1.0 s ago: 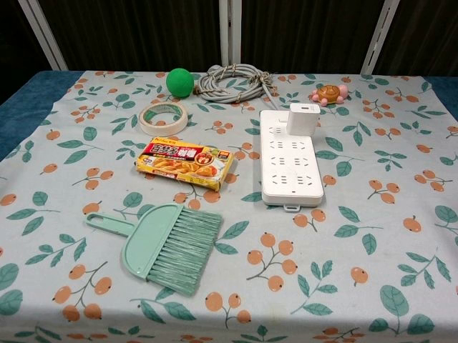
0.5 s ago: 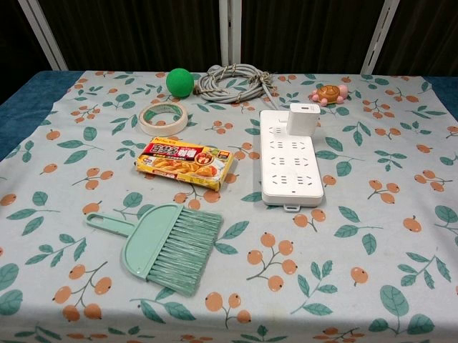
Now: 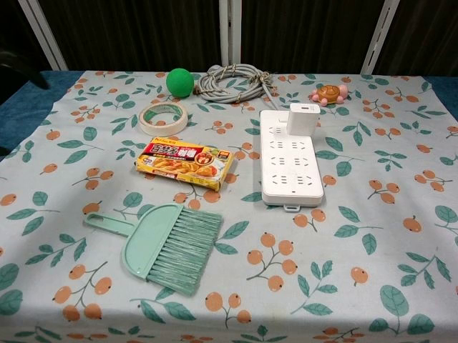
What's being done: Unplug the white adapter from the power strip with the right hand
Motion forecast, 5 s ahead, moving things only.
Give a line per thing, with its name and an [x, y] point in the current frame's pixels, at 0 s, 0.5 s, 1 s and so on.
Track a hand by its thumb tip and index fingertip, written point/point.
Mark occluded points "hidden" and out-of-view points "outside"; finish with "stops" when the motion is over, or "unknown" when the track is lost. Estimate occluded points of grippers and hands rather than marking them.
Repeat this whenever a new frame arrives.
white adapter: [303, 119] [303, 119] [303, 119] [303, 119] [303, 119] [303, 120] [306, 120] [312, 119] [318, 119] [323, 94] [374, 123]
left hand: [9, 152]/[47, 87] [187, 193]/[243, 145] [251, 212]/[306, 175] [256, 219]/[307, 181] [256, 220]/[303, 180] [259, 221]/[304, 181] [261, 221]/[305, 182] [262, 219]/[306, 181] [263, 219]/[306, 179] [259, 216]/[302, 177] [205, 134]/[237, 83]
right hand: outside [386, 93]/[359, 61] [351, 111]/[329, 85] [324, 124]/[303, 101] [314, 129]/[286, 110] [309, 131]/[285, 117] [308, 131]/[288, 118] [316, 130]/[295, 116] [322, 129]/[301, 114] [325, 104]/[306, 88] [376, 130]/[359, 116]

